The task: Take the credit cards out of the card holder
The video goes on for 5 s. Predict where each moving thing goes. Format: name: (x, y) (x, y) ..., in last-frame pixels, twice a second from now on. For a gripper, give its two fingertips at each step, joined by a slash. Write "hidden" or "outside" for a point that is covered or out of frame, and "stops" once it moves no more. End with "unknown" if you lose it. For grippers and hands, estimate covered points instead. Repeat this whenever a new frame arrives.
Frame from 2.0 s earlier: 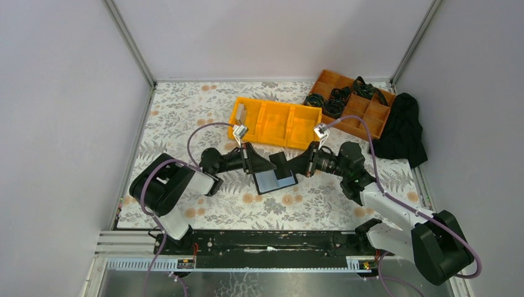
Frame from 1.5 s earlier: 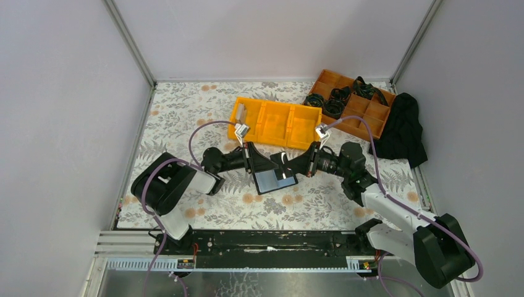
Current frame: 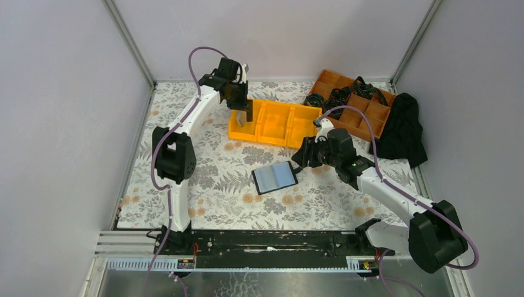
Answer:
black card: (248, 111) (240, 112) (242, 102) (243, 95) (239, 104) (237, 104) (237, 105) (238, 107) (241, 112) (244, 115) (244, 121)
yellow three-compartment bin: (275, 123) (275, 123) (275, 124) (274, 124) (274, 124) (274, 124) (275, 126) (275, 134) stops
silver card: (241, 117) (241, 117) (241, 117) (241, 117) (241, 117) (241, 117) (241, 118) (241, 128) stops
robot's left gripper: (246, 108)/(246, 108) (238, 108)/(238, 108) (241, 109)/(241, 109) (240, 94)/(240, 94) (238, 103)/(238, 103) (236, 103)/(236, 103) (237, 104)/(237, 104) (237, 105)/(237, 105) (240, 111)/(240, 111) (242, 113)/(242, 113) (243, 119)/(243, 119)
robot's right gripper: (292, 157)/(301, 154) (291, 159)/(301, 156) (289, 160)/(299, 157) (275, 123)/(283, 122) (269, 122)/(269, 122) (264, 129)/(264, 129) (262, 134)/(262, 134) (265, 145)/(265, 145) (264, 130)/(264, 130) (275, 128)/(275, 128) (282, 135)/(282, 135)

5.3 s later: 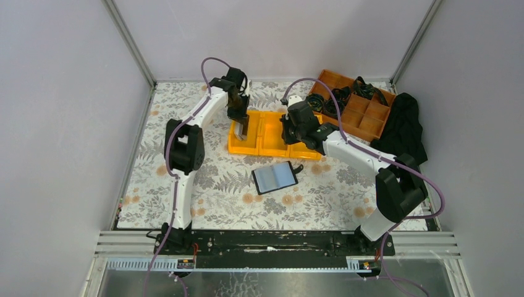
robot's left gripper: (243, 122)/(243, 122) (241, 122)/(241, 122) (239, 123)/(239, 123) (239, 123)/(240, 123) (237, 120)/(239, 120) (232, 110)/(232, 110) (257, 154)/(257, 154) (263, 175)/(263, 175) (268, 175)/(268, 175) stops
robot's right gripper: (282, 134)/(282, 134) (283, 135)/(283, 135) (283, 135)/(283, 135) (284, 134)/(284, 134) (284, 134)/(284, 134) (285, 137)/(286, 136) (291, 156)/(293, 156) (291, 169)/(291, 169) stops

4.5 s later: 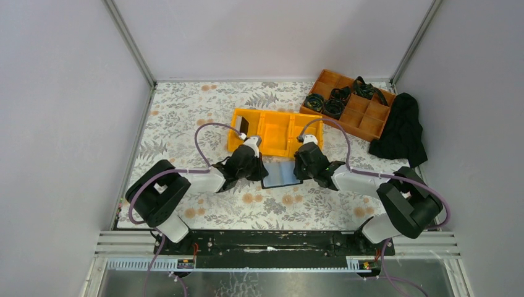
robot's left gripper: (268, 173)/(268, 173) (268, 173)/(268, 173) (269, 173)/(269, 173) (271, 172)/(271, 172) (270, 175)/(270, 175) (265, 180)/(265, 180) (265, 181)/(267, 181) (260, 177)/(272, 179) (255, 170)/(268, 171) (267, 175)/(278, 177) (267, 178)/(278, 179)
robot's right gripper: (294, 170)/(295, 170) (293, 172)/(293, 172) (285, 173)/(286, 173) (287, 165)/(287, 165) (285, 168)/(285, 168) (287, 173)/(287, 173) stops

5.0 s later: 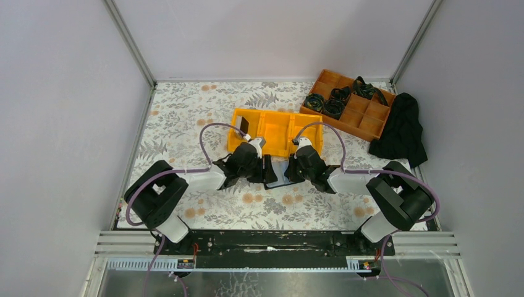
robot's left gripper: (267, 178)/(278, 179) (269, 178)/(280, 178) (272, 176)/(283, 176) (276, 173)/(286, 173) (281, 169)/(291, 169) (284, 172)/(294, 172) (286, 171)/(295, 171) (294, 177)/(302, 178) (279, 166)/(287, 166) (272, 164)/(280, 163) (276, 165)/(283, 165)
robot's right gripper: (285, 173)/(285, 173) (285, 173)/(285, 173) (285, 173)/(285, 173) (289, 175)/(289, 175) (290, 176)/(290, 176) (292, 176)/(292, 176) (302, 170)/(303, 170) (306, 170)/(307, 170) (297, 174)/(299, 174) (279, 166)/(280, 166) (282, 165)/(284, 165)

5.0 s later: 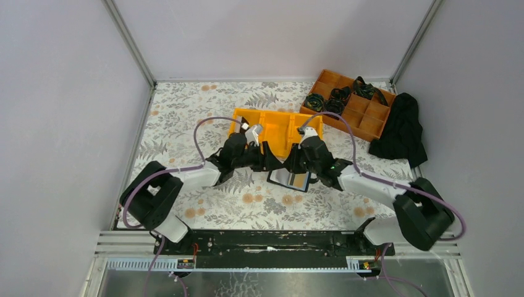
black card holder: (289, 176) (289, 176) (290, 176) (290, 176) (289, 176) (286, 181) (284, 184) (285, 186) stops
robot's left gripper: (277, 166)/(285, 166) (292, 181)/(299, 181) (289, 178)/(298, 179) (286, 176)/(295, 177) (289, 177)/(296, 178) (295, 184)/(299, 184) (297, 179)/(302, 179) (292, 177)/(297, 177) (287, 185)/(292, 184) stops
robot's right gripper: (283, 164)/(285, 163) (301, 175)/(303, 175) (304, 180)/(308, 180) (303, 180)/(306, 180) (302, 178)/(305, 178) (300, 172)/(304, 172) (298, 173)/(302, 173) (302, 183)/(305, 183) (303, 181)/(306, 181) (302, 182)/(306, 182) (303, 187)/(307, 186)

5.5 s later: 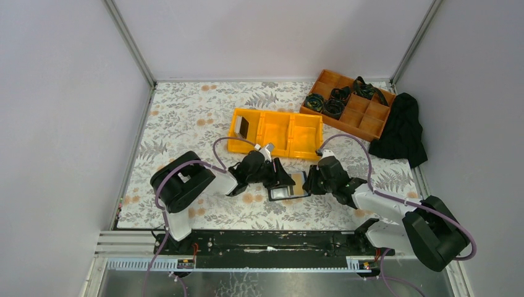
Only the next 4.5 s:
gold card with dark stripe: (296, 184) (296, 184) (296, 183) (296, 184) (295, 185) (292, 185) (288, 184) (282, 178) (279, 167) (278, 154)
robot's left gripper: (290, 186)/(296, 183) (292, 185)/(297, 182) (293, 184)/(293, 184) (292, 186)/(293, 185) (292, 188)/(293, 188) (290, 189)/(290, 189) (285, 188)/(285, 188) (278, 184)/(278, 184) (269, 164)/(269, 164) (271, 146)/(271, 146)
robot's right gripper: (302, 186)/(306, 186) (302, 184)/(306, 184) (302, 182)/(306, 182) (302, 182)/(306, 182) (300, 181)/(304, 181) (299, 180)/(303, 180) (297, 177)/(300, 177) (297, 176)/(300, 176) (302, 173)/(306, 173) (295, 161)/(307, 158)

